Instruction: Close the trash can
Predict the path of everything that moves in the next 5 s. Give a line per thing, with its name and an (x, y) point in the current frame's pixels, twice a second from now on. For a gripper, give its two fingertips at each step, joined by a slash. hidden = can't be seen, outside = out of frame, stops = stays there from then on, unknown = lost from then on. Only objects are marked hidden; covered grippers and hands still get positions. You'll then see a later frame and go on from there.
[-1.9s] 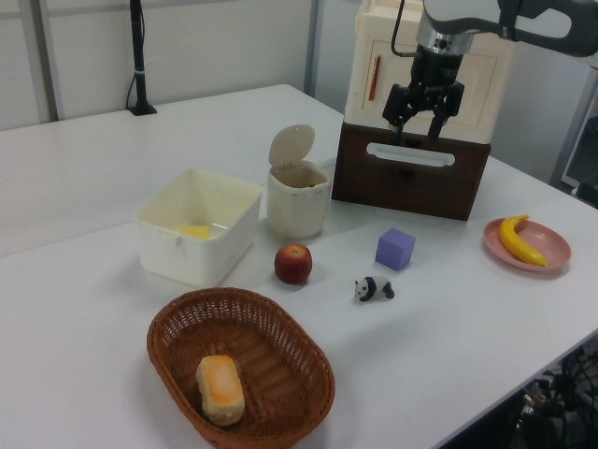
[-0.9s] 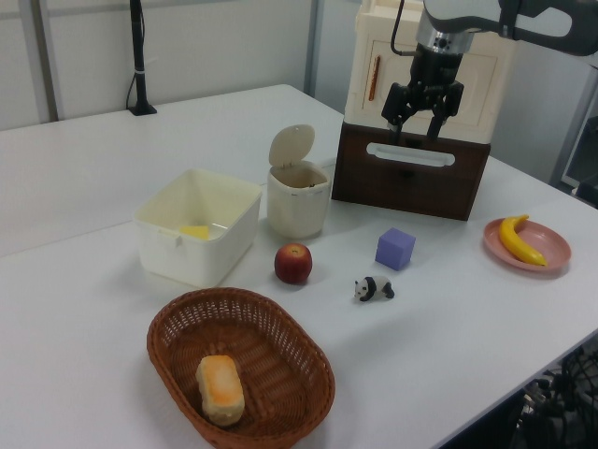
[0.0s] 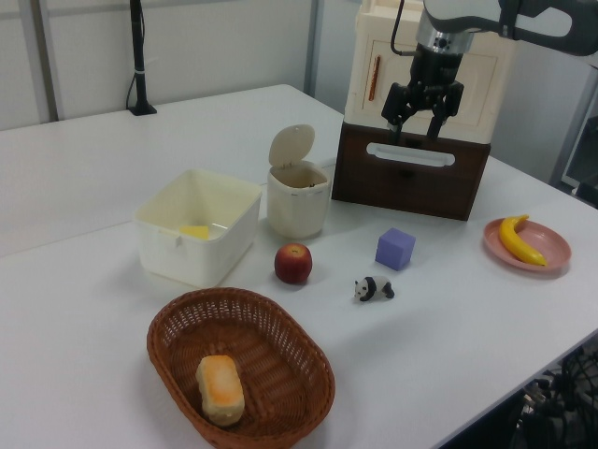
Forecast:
gripper: (430, 138)/(393, 142) (421, 142)/(391, 145) (402, 148)/(401, 148) (391, 143)/(391, 143) (358, 104)/(357, 104) (329, 93)/(328, 93) (312, 93)/(311, 93) (300, 100)/(300, 100) (297, 109)/(297, 109) (297, 118)/(297, 118) (296, 134)/(296, 134)

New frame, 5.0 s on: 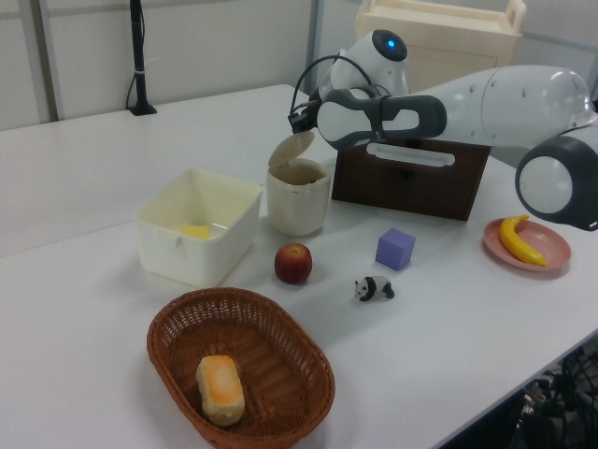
gripper: (296, 133)/(296, 133) (300, 137)/(299, 137) (304, 142)/(304, 142) (310, 145)/(310, 145) (319, 146)/(319, 146) (325, 161)/(325, 161) (327, 167)/(326, 167) (327, 170)/(326, 170) (326, 177)/(326, 177) stops

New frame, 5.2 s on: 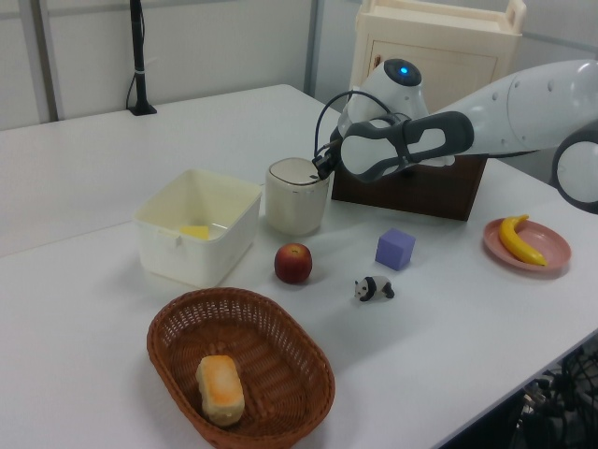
gripper: (322, 175)/(322, 176) (322, 175)/(321, 175) (321, 175)/(321, 175) (321, 175)/(321, 175) (321, 175)/(321, 175) (321, 174)/(321, 175) (320, 167)/(319, 167) (318, 170)/(318, 170) (308, 166)/(308, 167) (308, 169)/(308, 169) (308, 174)/(308, 174)

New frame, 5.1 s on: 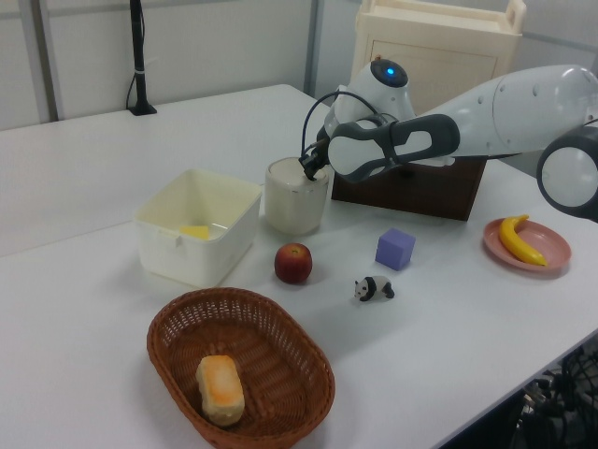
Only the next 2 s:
gripper: (308, 174)/(308, 174) (309, 165)/(309, 165) (342, 130)/(333, 132) (406, 148)/(371, 156) (447, 139)/(408, 143)

